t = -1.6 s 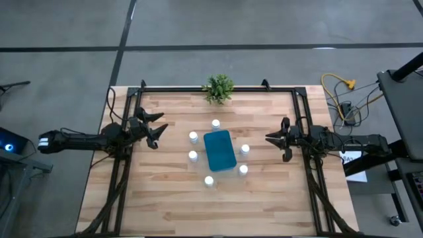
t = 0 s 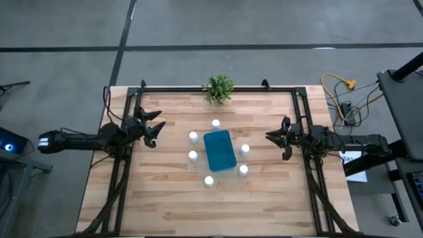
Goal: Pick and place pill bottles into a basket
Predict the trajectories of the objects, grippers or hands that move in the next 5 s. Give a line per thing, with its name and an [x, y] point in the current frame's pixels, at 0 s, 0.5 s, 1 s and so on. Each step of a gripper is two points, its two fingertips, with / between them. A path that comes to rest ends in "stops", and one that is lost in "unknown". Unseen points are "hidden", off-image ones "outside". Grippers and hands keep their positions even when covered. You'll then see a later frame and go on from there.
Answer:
robot's left gripper: [163, 113]/[166, 122] [164, 113]/[166, 122] [166, 118]/[167, 123] [166, 125]/[166, 125] [162, 121]/[162, 121] [161, 114]/[160, 118] [162, 115]/[160, 122] [163, 117]/[161, 124] [166, 118]/[164, 126] [170, 120]/[169, 128] [169, 119]/[169, 127]
robot's right gripper: [265, 136]/[265, 134] [266, 134]/[266, 132] [266, 132]/[266, 130] [268, 128]/[268, 127] [277, 119]/[277, 119] [274, 112]/[274, 109] [259, 112]/[260, 104] [260, 115]/[262, 107] [257, 125]/[259, 117] [256, 130]/[258, 121] [254, 128]/[256, 120]

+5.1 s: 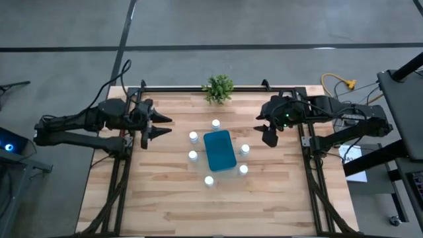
robot's right gripper: [254, 128]/[256, 119] [254, 131]/[257, 123] [253, 138]/[255, 130] [254, 146]/[255, 138] [249, 145]/[250, 137] [245, 143]/[245, 135] [245, 141]/[247, 133] [246, 142]/[250, 129] [247, 145]/[250, 132] [246, 151]/[248, 140] [246, 154]/[248, 143]

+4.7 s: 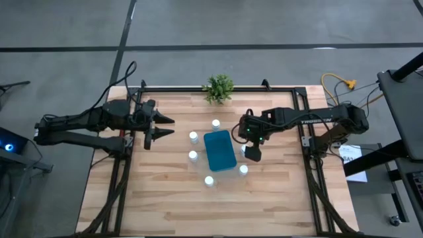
robot's left gripper: [172, 120]/[171, 128] [172, 120]/[172, 128] [172, 120]/[172, 128] [173, 120]/[173, 128] [172, 120]/[172, 129] [166, 114]/[165, 123] [156, 111]/[156, 120] stops

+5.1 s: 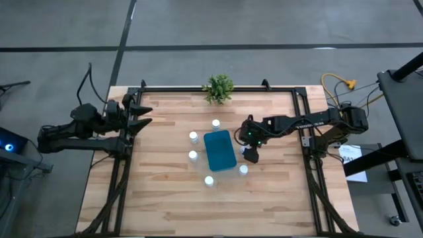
white pill bottle: [245, 150] [245, 150] [245, 150] [245, 150] [245, 150] [242, 145] [240, 139] [237, 134] [229, 138] [217, 136] [218, 136]
robot's right gripper: [242, 154]/[244, 145] [242, 154]/[244, 145] [242, 155]/[244, 146] [242, 154]/[244, 147] [243, 153]/[244, 148] [242, 152]/[243, 147] [241, 146]/[242, 141] [235, 136]/[236, 131] [227, 138]/[228, 133] [216, 136]/[216, 131] [217, 137]/[217, 132]

